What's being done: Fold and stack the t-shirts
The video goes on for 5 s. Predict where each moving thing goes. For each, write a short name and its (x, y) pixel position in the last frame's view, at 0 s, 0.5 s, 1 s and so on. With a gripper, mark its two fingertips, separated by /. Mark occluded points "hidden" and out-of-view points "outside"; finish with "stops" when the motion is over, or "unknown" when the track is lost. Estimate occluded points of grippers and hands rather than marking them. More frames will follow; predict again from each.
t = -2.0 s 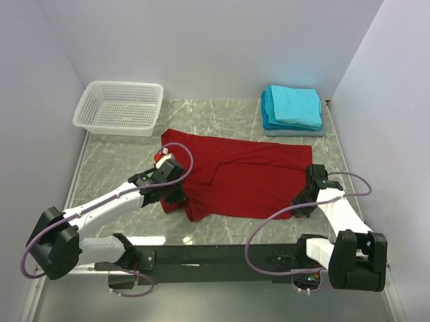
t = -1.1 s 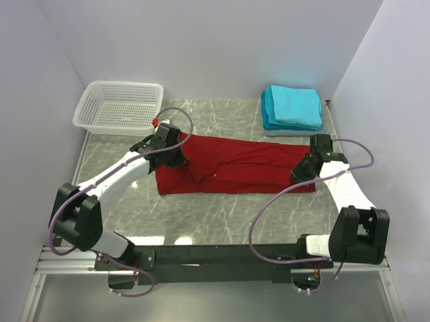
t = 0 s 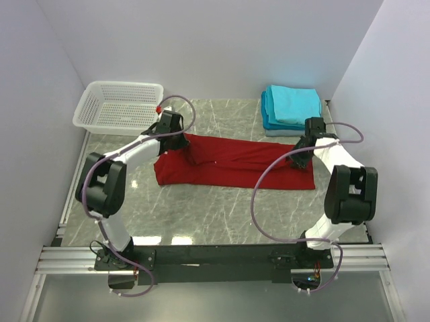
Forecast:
red t-shirt: (233, 162) (233, 162) (233, 162) (233, 162) (233, 162) (233, 162) (233, 163) (236, 167) (218, 172) stops
robot's left gripper: (185, 144)/(187, 142) (179, 140)/(197, 132) (187, 157)/(204, 150) (191, 158)/(207, 151) (198, 140)/(214, 132) (194, 139)/(211, 133) (190, 153)/(207, 146) (204, 124)/(219, 118) (216, 117)/(228, 113) (216, 113)/(227, 110) (215, 113)/(226, 109)
robot's right gripper: (286, 161)/(290, 165) (286, 146)/(301, 158) (282, 151)/(298, 162) (284, 150)/(301, 162) (286, 151)/(303, 163) (286, 150)/(303, 162) (265, 143)/(282, 151) (254, 173)/(272, 180) (215, 225)/(233, 220) (215, 225)/(232, 219) (222, 234)/(234, 230)

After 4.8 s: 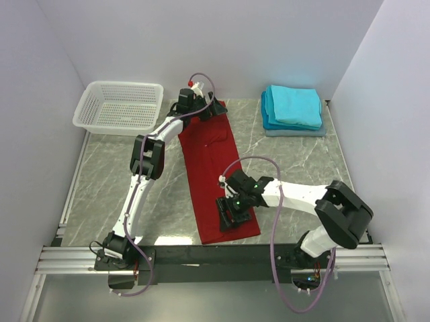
red t-shirt: (216, 172) (216, 172) (216, 172) (216, 172) (215, 173) (215, 174) (215, 174) (214, 174) (212, 163) (210, 153) (209, 150)
robot's left gripper: (215, 113)/(227, 109) (214, 113)/(226, 109) (205, 83)/(220, 79) (204, 181)/(222, 182) (197, 235)/(216, 235) (205, 240)/(207, 240) (202, 245)/(203, 245) (204, 245)/(204, 245) (204, 210)/(204, 210) (196, 172)/(196, 172) (191, 162)/(192, 162)
robot's right gripper: (221, 231)/(233, 227) (223, 238)/(236, 234) (245, 174)/(267, 177) (255, 184)/(277, 187) (253, 206)/(272, 209) (252, 212)/(270, 216) (250, 231)/(264, 235) (255, 233)/(255, 233) (244, 188)/(244, 188) (238, 155)/(238, 155) (231, 145)/(231, 145)

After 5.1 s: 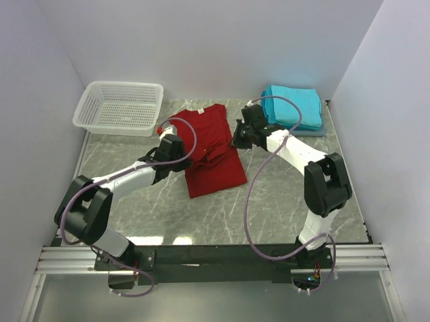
red t-shirt: (209, 150) (209, 150) (209, 150) (209, 150) (209, 149) (209, 150) (215, 167) (217, 169) (218, 160) (216, 156) (216, 154)
robot's left gripper: (191, 162)/(191, 162) (187, 161)/(193, 158) (180, 151)/(197, 143) (186, 188)/(202, 181) (193, 192)/(196, 191) (195, 192)/(195, 192) (196, 209)/(196, 209) (194, 199)/(194, 199) (190, 158)/(190, 158) (188, 140)/(188, 140) (189, 136)/(189, 136)
robot's right gripper: (231, 145)/(231, 145) (229, 142)/(233, 144) (225, 144)/(242, 148) (235, 174)/(252, 177) (239, 178)/(249, 180) (243, 182)/(243, 182) (250, 207)/(250, 207) (252, 189)/(252, 189) (250, 151)/(250, 151) (247, 135)/(247, 135) (244, 131)/(244, 131)

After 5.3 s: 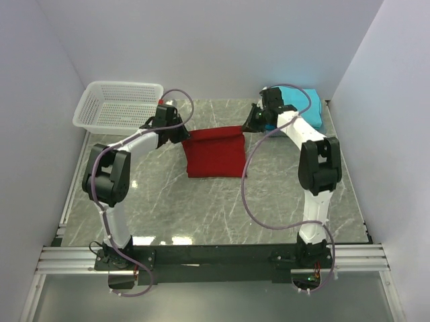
red t-shirt: (215, 152) (215, 152) (215, 152) (215, 152) (215, 152) (218, 152) (241, 134) (261, 113) (273, 99) (276, 94) (279, 88)
robot's left gripper: (190, 136)/(191, 136) (173, 126)/(191, 118) (155, 133)/(172, 124) (150, 159)/(166, 148) (145, 160)/(161, 149) (140, 161)/(156, 149) (134, 162)/(150, 148) stops
robot's right gripper: (243, 130)/(243, 130) (237, 119)/(253, 126) (243, 128)/(260, 133) (235, 148)/(252, 151) (233, 150)/(244, 151) (237, 149)/(237, 149) (257, 122)/(257, 122) (275, 97)/(275, 97) (284, 80)/(284, 80) (285, 78)/(285, 78) (290, 68)/(291, 68)

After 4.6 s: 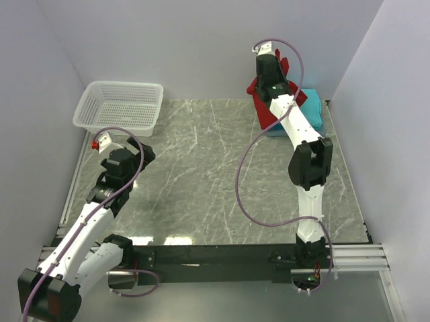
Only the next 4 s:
red t-shirt: (276, 93) (280, 87) (285, 86) (288, 94) (291, 99) (293, 102) stops
robot's right gripper: (285, 77)/(285, 76) (291, 68)/(291, 68) (295, 69)/(295, 68) (301, 77)/(301, 77) (308, 84)/(309, 84) (307, 86)/(325, 86) (308, 91)/(328, 96) (293, 125)/(312, 135) (289, 142)/(307, 152)

